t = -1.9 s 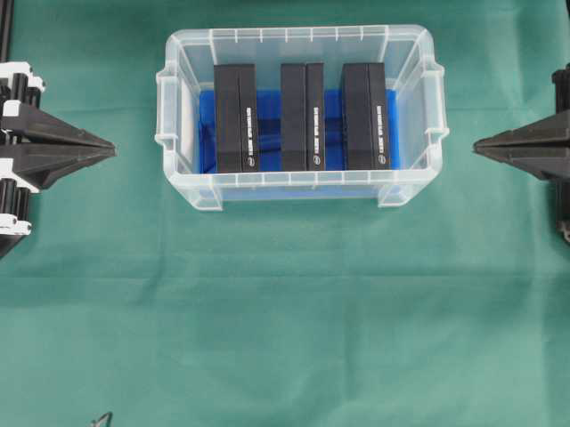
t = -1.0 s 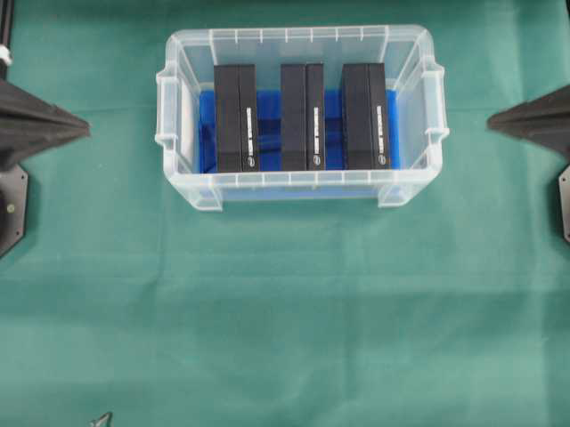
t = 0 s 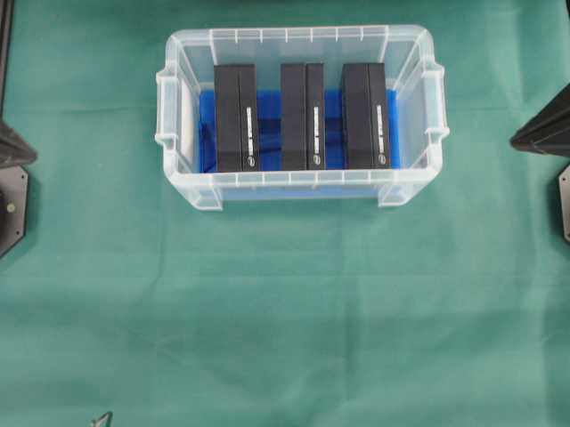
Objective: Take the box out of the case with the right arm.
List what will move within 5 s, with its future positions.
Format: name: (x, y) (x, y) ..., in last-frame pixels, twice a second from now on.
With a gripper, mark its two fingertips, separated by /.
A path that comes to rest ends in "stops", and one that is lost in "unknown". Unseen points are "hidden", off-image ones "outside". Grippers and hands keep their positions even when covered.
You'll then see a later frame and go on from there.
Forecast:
robot's left gripper: (30, 164)/(29, 170) (0, 185)/outside (1, 185)/outside (2, 185)/(1, 192) (1, 185)/(1, 191) (1, 185)/(1, 191) (1, 185)/(1, 191) (1, 185)/(0, 191) (1, 185)/(0, 191) outside outside
robot's right gripper: (517, 152)/(517, 149) (565, 164)/(565, 161) (565, 155)/(567, 153) outside outside outside (540, 64)/outside (538, 64)/outside (475, 54)/(548, 54) (334, 64)/(407, 60) (257, 64)/(330, 59)

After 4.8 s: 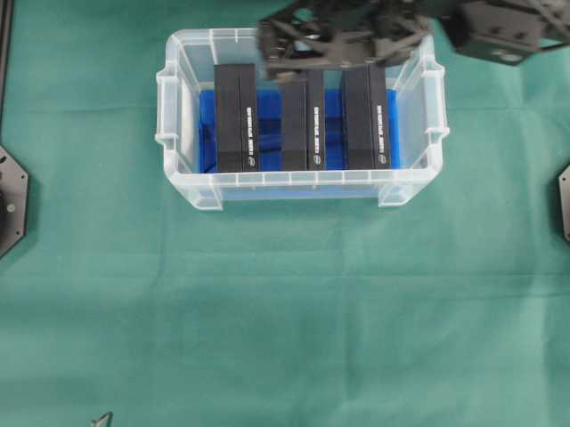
robot's right gripper: (278, 68)/(351, 63) (258, 64)/(330, 60) (258, 65)/(331, 59) (258, 64)/(331, 58) (262, 67)/(335, 62) (261, 70)/(333, 65) (262, 92)/(329, 87) (271, 116)/(331, 114) (269, 125)/(328, 124) (276, 128)/(320, 129) (278, 127)/(322, 127)

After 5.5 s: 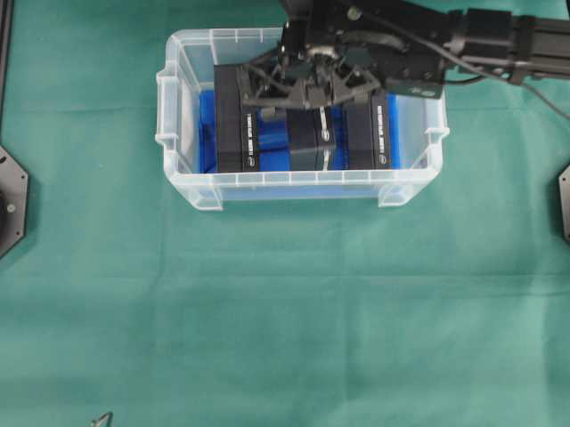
black box with white lettering: (309, 105) (312, 73) (312, 74) (313, 75) (316, 76) (316, 77) (317, 86) (317, 98) (318, 111) (319, 202) (324, 256)
robot's right gripper: (280, 101)/(328, 100) (276, 53)/(331, 51) (275, 54)/(331, 52) (275, 53)/(332, 51) (279, 53)/(335, 52) (279, 53)/(335, 51) (279, 53)/(335, 51) (279, 53)/(335, 52) (279, 88)/(336, 87) (286, 181)/(346, 179) (299, 257)/(359, 257)

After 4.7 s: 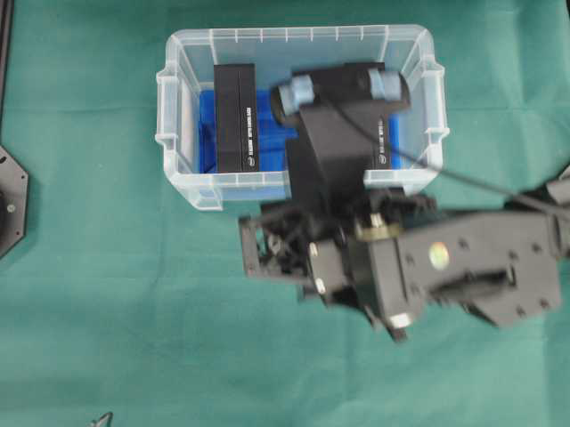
black box with white lettering: (322, 238) (325, 269) (326, 274) (320, 285) (322, 287) stops
robot's right gripper: (290, 218)/(350, 218) (299, 252)/(360, 252) (303, 252)/(363, 253) (295, 279)/(346, 282) (303, 284)/(349, 289) (295, 279)/(354, 286) (294, 280)/(355, 287) (295, 264)/(362, 270) (299, 255)/(370, 259) (386, 252)/(458, 255) (501, 228)/outside

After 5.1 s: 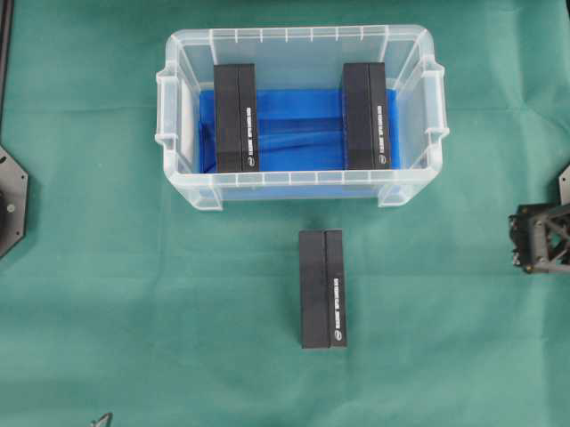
robot's right gripper: (510, 225)/outside (511, 167)/outside (499, 75)/(566, 74) (498, 74)/(565, 73) (467, 72)/(533, 72) (335, 84)/(401, 82) (215, 85)/(283, 83) (189, 99)/(257, 94) stops

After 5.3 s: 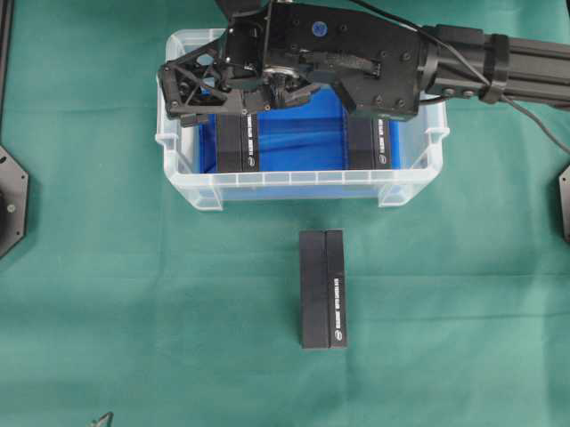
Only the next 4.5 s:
black box with white lettering: (236, 118) (236, 118) (236, 118) (236, 118) (237, 118) (238, 118) (239, 118) (240, 118) (240, 110) (236, 90)
robot's right gripper: (188, 97)/(259, 94) (187, 97)/(259, 94) (194, 104)/(264, 100) (199, 116)/(262, 111) (202, 121)/(263, 116) (203, 127)/(263, 125) (210, 133)/(256, 133) (212, 133)/(258, 134) (208, 111)/(256, 111) (201, 72)/(257, 73)

